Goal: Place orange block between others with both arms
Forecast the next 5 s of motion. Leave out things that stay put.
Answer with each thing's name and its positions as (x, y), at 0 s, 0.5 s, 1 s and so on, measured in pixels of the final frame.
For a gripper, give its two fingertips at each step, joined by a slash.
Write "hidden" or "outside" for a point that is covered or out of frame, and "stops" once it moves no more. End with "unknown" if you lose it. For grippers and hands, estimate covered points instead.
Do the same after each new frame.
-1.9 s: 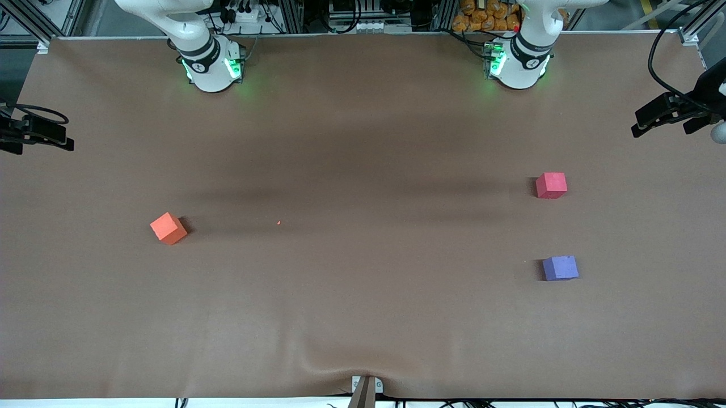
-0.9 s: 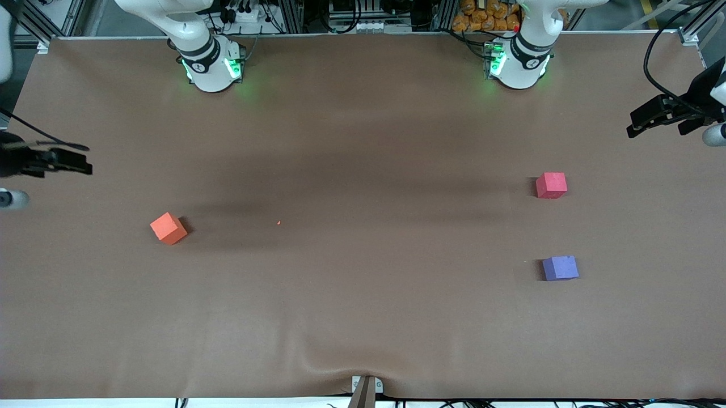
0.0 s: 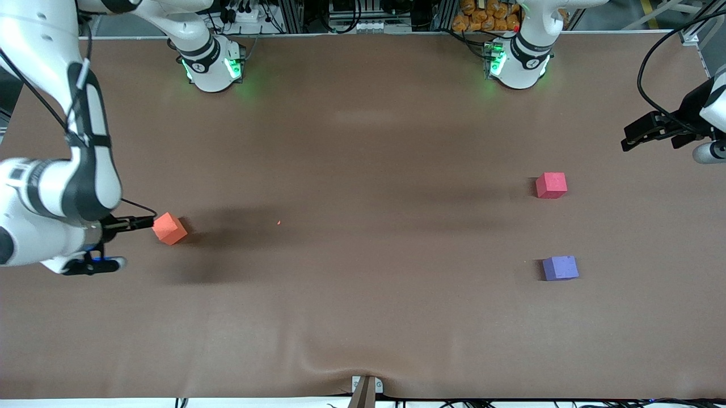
orange block: (169, 229) (169, 229) (170, 229) (170, 229) (186, 229) (204, 229) (222, 229) (306, 214) (376, 201) (411, 192) (430, 195)
robot's left gripper: (625, 148)/(671, 144) (626, 148)/(672, 145) (627, 150)/(674, 146) (616, 161)/(661, 158) (612, 167)/(656, 164) (608, 171)/(651, 169) (600, 179)/(643, 177) (600, 180)/(643, 178) (601, 181)/(644, 179) (593, 187)/(635, 185) (565, 194)/(605, 193)
robot's right gripper: (115, 223)/(149, 220) (137, 238)/(167, 229) (147, 243)/(172, 226) (152, 242)/(175, 224) (159, 237)/(181, 219) (164, 240)/(178, 229) (214, 238)/(227, 230) (303, 216)/(317, 213) (374, 204)/(388, 207) (404, 195)/(417, 199) (423, 196)/(435, 202)

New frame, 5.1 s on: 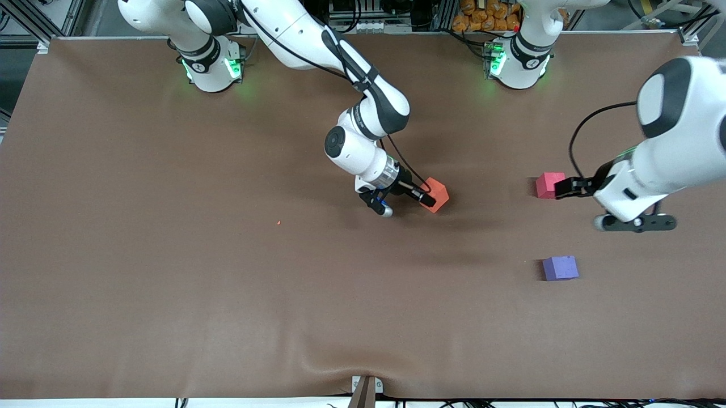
orange block: (432, 195) (429, 199) (429, 202) (429, 205) (429, 207) stops
robot's left gripper: (560, 196)/(600, 195) (542, 204)/(580, 205) (525, 210)/(562, 207) (488, 212)/(523, 205) (434, 217)/(459, 196) (421, 217)/(437, 192) (421, 222)/(435, 196) (422, 221)/(435, 196) (421, 218)/(435, 193) stops
robot's right gripper: (423, 196)/(434, 204) (420, 197)/(431, 209) (413, 202)/(428, 219) (387, 210)/(406, 229) (337, 215)/(362, 228) (259, 222)/(286, 231) (184, 233)/(215, 234) (95, 242)/(128, 226) (72, 238)/(108, 223) (59, 201)/(99, 191) (54, 170)/(96, 166)

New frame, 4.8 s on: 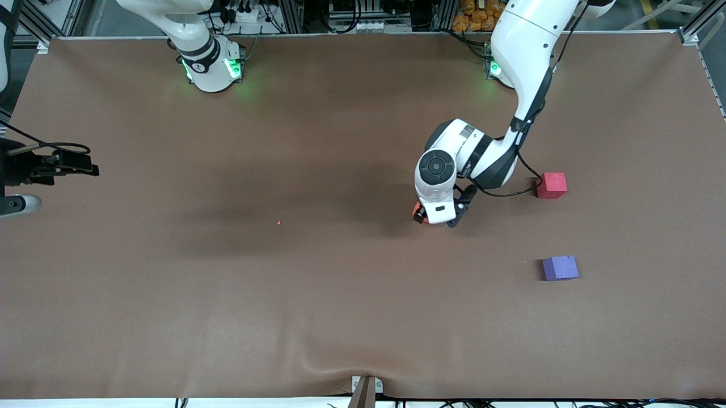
orange block: (429, 211) (434, 212) (493, 228) (543, 221) (555, 226) stops
robot's left gripper: (424, 214)/(439, 189) (427, 216)/(437, 202) (489, 231)/(505, 221) (538, 222)/(556, 218) (555, 227)/(574, 226) (552, 229)/(570, 228) (548, 233)/(580, 231) (572, 242)/(611, 239) (592, 231)/(635, 227) (609, 201)/(656, 196) (613, 170)/(661, 164)
robot's right gripper: (55, 179)/(96, 171) (59, 172)/(100, 171) (70, 188)/(111, 187) (55, 183)/(100, 179) (48, 158)/(94, 154) (60, 175)/(105, 173) (74, 165)/(113, 162) (30, 131)/(77, 130) (36, 135)/(82, 134) (43, 141)/(89, 140) (44, 141)/(89, 139)

